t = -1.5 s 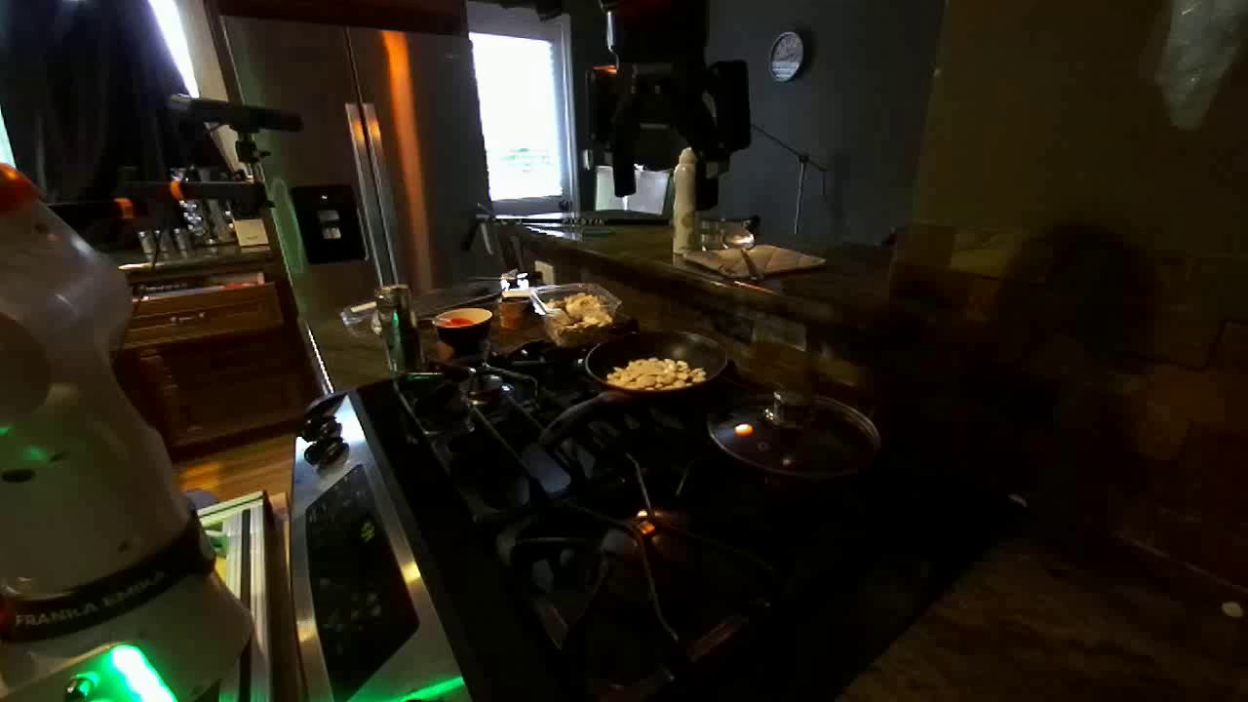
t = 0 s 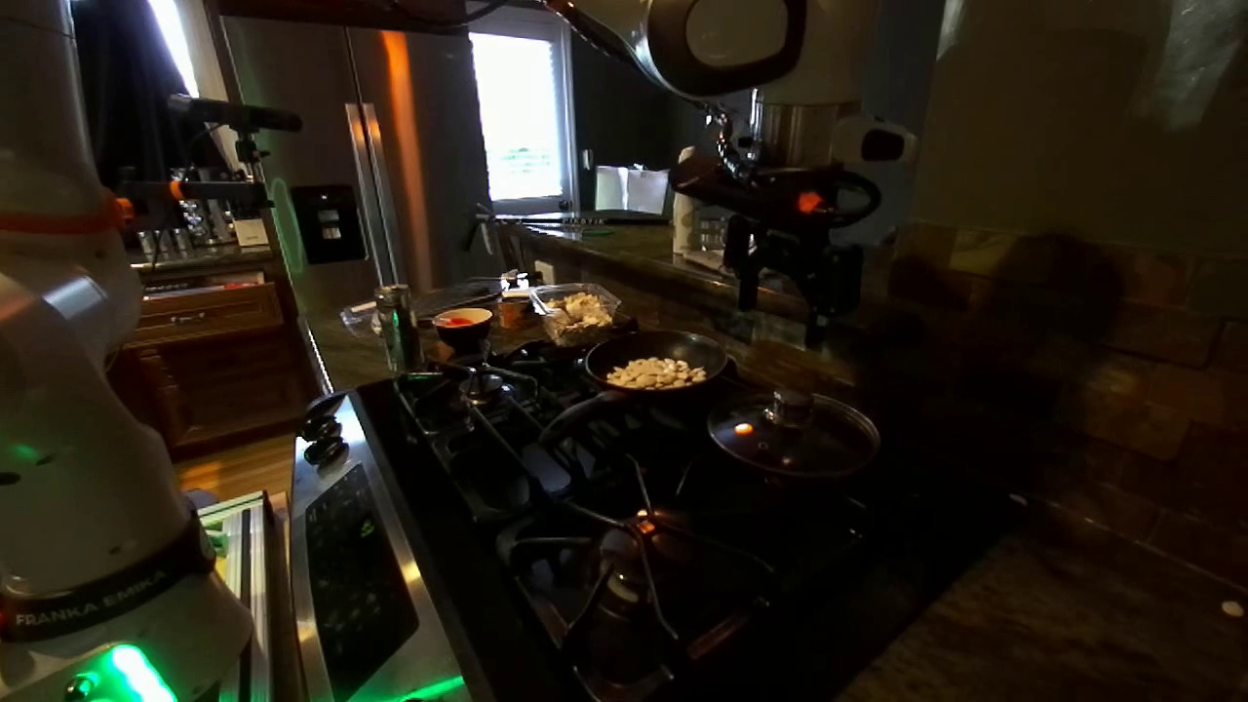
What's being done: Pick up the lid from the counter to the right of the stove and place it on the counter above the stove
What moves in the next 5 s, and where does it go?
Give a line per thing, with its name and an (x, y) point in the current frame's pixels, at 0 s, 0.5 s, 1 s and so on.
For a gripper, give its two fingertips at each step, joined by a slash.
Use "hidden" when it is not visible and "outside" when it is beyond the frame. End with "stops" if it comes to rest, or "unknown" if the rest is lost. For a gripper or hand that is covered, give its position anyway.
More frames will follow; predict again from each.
glass pan lid: (794, 433) (794, 433) (794, 433) (794, 433) (794, 433) (797, 434) (803, 437) (756, 433) (712, 346) (720, 292) (736, 244)
gripper: (812, 344)/(749, 313) (845, 364)/(783, 334) (867, 408)/(806, 381) (847, 408)/(788, 382) (835, 416)/(779, 388) (816, 424)/(781, 405) (817, 419)/(786, 404) (777, 420)/(745, 402) (726, 328)/(691, 325) (702, 255)/(670, 258) (724, 229)/(693, 235)

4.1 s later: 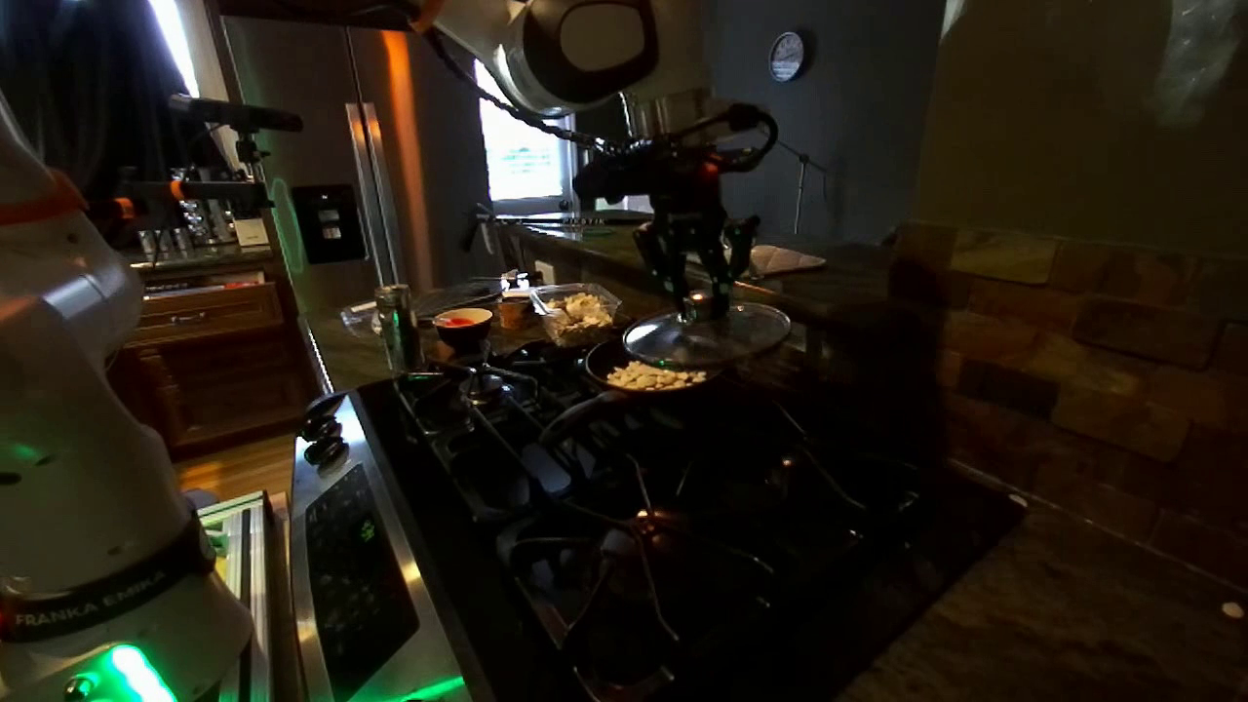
glass pan lid: (706, 333) (722, 286) (738, 238) (754, 194) (776, 203) (795, 214) (809, 224) (818, 239) (821, 257) (823, 267) (823, 267)
gripper: (721, 312)/(687, 310) (703, 255)/(671, 259) (730, 216)/(699, 224) (764, 173)/(736, 184) (777, 189)/(749, 196) (814, 198)/(790, 204) (818, 206)/(796, 211) (826, 226)/(803, 230) (833, 232)/(805, 236) (838, 204)/(793, 214) (822, 145)/(774, 163)

